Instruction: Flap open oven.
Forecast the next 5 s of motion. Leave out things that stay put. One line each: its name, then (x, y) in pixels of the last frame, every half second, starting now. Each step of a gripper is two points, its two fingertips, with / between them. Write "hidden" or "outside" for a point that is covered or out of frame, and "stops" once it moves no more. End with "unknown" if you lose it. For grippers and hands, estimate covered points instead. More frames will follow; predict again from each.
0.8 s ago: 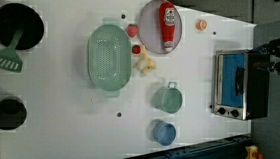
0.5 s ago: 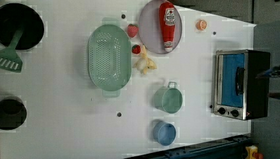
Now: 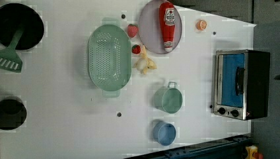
blue oven door with black handle: (233, 80) (233, 80) (233, 80) (233, 80) (233, 80) (233, 80) (233, 80) (233, 80) (232, 80) (227, 80) (215, 80)
robot gripper: (274, 78)/(279, 93) (267, 84)/(269, 88) (265, 88)/(266, 91) (265, 88)/(266, 91) (261, 84)/(262, 87) (242, 83)/(243, 86) (240, 83)/(240, 86) (239, 82)/(240, 85) (237, 81)/(237, 84) (224, 79)/(224, 82) (203, 79)/(203, 82)

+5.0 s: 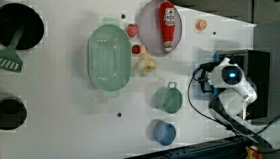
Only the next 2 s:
blue oven door with black handle: (215, 80) (209, 79) stops
robot gripper: (203, 79)/(204, 82) (197, 80)/(198, 83) (208, 78)/(209, 81) (218, 76)/(220, 79) (229, 74)/(231, 78)

